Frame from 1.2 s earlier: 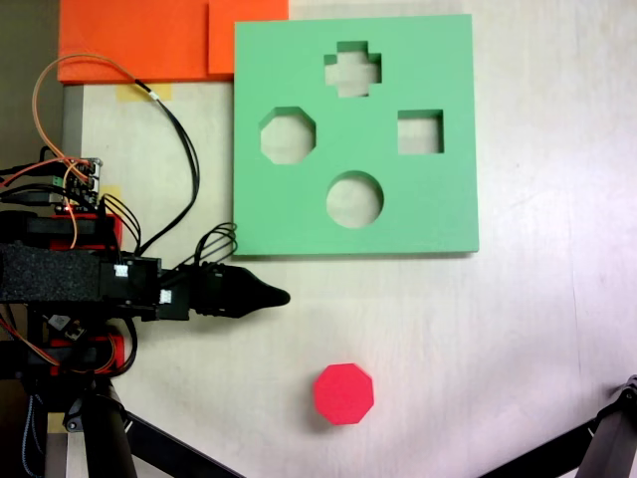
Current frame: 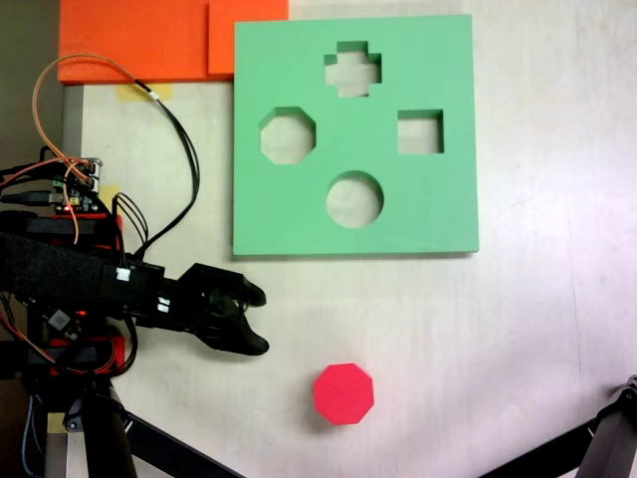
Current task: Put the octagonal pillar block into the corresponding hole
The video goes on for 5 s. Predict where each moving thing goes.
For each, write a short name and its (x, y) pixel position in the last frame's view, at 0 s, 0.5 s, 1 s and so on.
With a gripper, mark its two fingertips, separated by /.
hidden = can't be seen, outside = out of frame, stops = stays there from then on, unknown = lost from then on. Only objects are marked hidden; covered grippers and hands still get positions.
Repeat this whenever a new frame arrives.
red octagonal pillar block: (343, 393) (343, 393) (343, 393) (343, 393) (343, 389) (342, 381) (340, 345) (333, 219) (310, 181) (287, 143) (282, 124)
black robot gripper: (268, 348)/(265, 301) (295, 389)/(297, 326) (323, 431)/(329, 351) (338, 449)/(344, 363) (339, 428)/(345, 362) (336, 414)/(342, 353) (331, 376)/(336, 315) (320, 249)/(317, 189) (299, 210)/(296, 151) (277, 171)/(274, 114) (273, 153)/(271, 96)

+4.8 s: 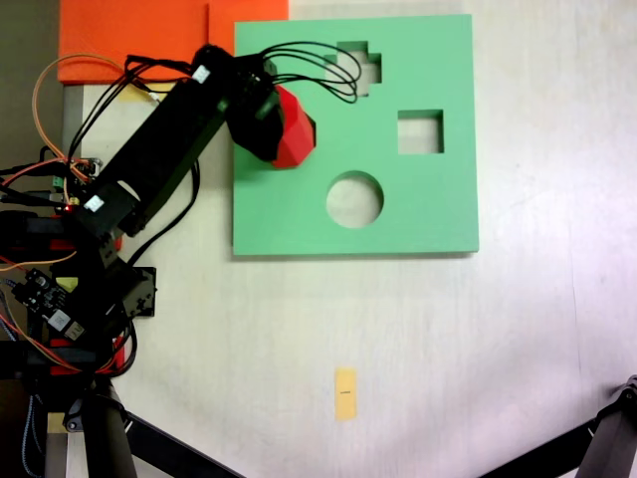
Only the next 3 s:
black robot gripper: (273, 154)/(270, 98) (274, 150)/(272, 94) (274, 150)/(272, 95) (269, 171)/(269, 97) (298, 193)/(270, 117) (309, 230)/(276, 179) (296, 276)/(285, 263)

